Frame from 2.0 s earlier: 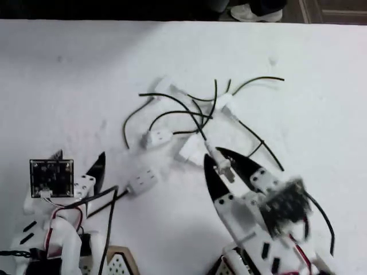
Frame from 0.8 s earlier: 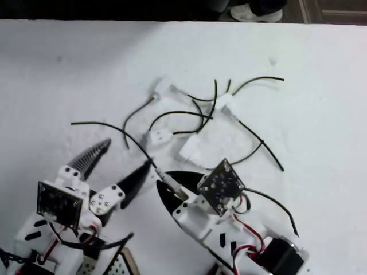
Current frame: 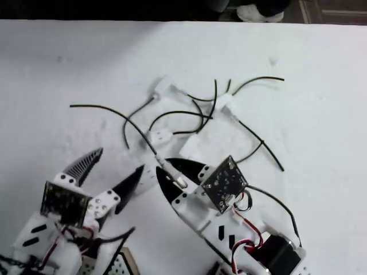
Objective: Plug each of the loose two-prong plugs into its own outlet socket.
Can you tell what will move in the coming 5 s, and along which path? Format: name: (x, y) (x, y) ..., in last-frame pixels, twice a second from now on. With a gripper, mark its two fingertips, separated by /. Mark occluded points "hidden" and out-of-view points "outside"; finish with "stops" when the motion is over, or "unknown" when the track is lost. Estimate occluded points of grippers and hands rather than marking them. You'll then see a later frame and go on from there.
white two-prong plug with black cord: (169, 168) (161, 188) (171, 189) (174, 178) (166, 172) (155, 167) (154, 164) (153, 161) (152, 165) (150, 171) (151, 176)
left gripper: (103, 147)/(144, 164) (103, 138)/(146, 154) (128, 151)/(173, 176) (95, 146)/(134, 159) (75, 151)/(105, 157) (62, 160)/(83, 161) (60, 163)/(79, 163) stops
right gripper: (157, 166)/(165, 159) (147, 185)/(155, 177) (146, 190)/(153, 181) (154, 174)/(161, 168) (149, 168)/(156, 163) (140, 166)/(147, 160) (140, 163)/(148, 157) (140, 161)/(147, 155) (139, 164)/(147, 158) (139, 168)/(146, 162) (140, 172)/(148, 166)

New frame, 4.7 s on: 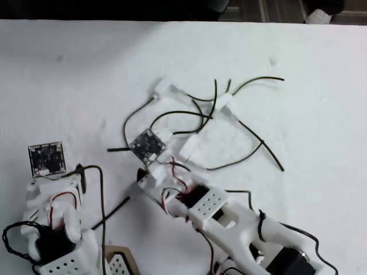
white two-prong plug with black cord: (150, 174) (151, 178) (153, 182) (153, 184) (153, 182) (151, 177) (143, 161) (136, 156) stops
white outlet socket with black cord: (142, 186) (144, 188) (145, 190) (148, 193) (149, 194) (150, 195) (147, 192) (142, 185) (143, 187) (146, 190) (149, 194)
right gripper: (139, 170)/(146, 164) (141, 174)/(149, 168) (144, 178)/(151, 172) (146, 182)/(153, 176) (147, 183)/(154, 176) (148, 181)/(155, 175) (146, 175)/(154, 169) (144, 174)/(158, 163) (141, 173)/(161, 158) (135, 171)/(157, 155) (129, 169)/(152, 152)

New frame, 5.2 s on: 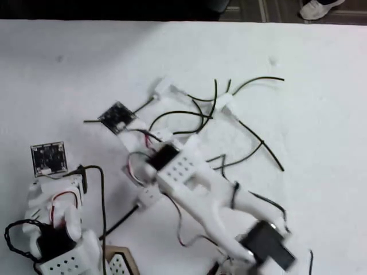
white two-prong plug with black cord: (136, 156) (136, 156) (136, 157) (136, 159) (144, 157) (150, 165) (156, 174) (161, 181) (166, 188) (158, 185) (160, 181)
left gripper: (61, 163)/(80, 164) (61, 163)/(80, 164) (61, 163)/(80, 164) (61, 163)/(80, 164) (60, 150)/(83, 150) (85, 140)/(115, 143) (93, 139)/(125, 143) (85, 143)/(117, 147) (76, 147)/(110, 150) (73, 152)/(103, 153) (73, 152)/(102, 153)
right gripper: (127, 168)/(150, 151) (129, 167)/(150, 150) (132, 167)/(147, 153) (132, 166)/(142, 157) (137, 159)/(147, 151) (144, 165)/(153, 158) (148, 172)/(157, 165) (151, 177)/(159, 171) (154, 183)/(162, 176) (147, 181)/(155, 175) (150, 177)/(158, 171)

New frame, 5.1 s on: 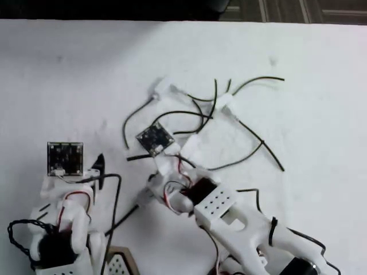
white two-prong plug with black cord: (161, 180) (161, 188) (162, 192) (163, 193) (184, 157) (204, 135) (214, 133) (223, 150) (228, 160) stops
white outlet socket with black cord: (151, 194) (153, 199) (154, 201) (155, 200) (175, 156) (198, 132) (207, 133) (216, 146) (221, 154) stops
white joined plug and socket with black cords: (193, 150) (193, 150) (193, 150) (193, 150) (198, 143) stops
left gripper: (73, 152)/(102, 153) (73, 152)/(102, 153) (73, 152)/(102, 153) (73, 152)/(102, 153) (73, 152)/(102, 153) (73, 153)/(102, 153) (74, 153)/(100, 154) (72, 155)/(86, 156) (76, 159)/(83, 159) (88, 165)/(94, 167) (100, 172)/(106, 174)
right gripper: (151, 176)/(159, 170) (152, 185)/(160, 179) (154, 189)/(162, 183) (155, 189)/(163, 182) (175, 148)/(184, 143) (195, 124)/(208, 118) (201, 121)/(229, 108) (205, 145)/(224, 139) (208, 165)/(220, 162) (209, 178)/(218, 175) (209, 191)/(216, 188)

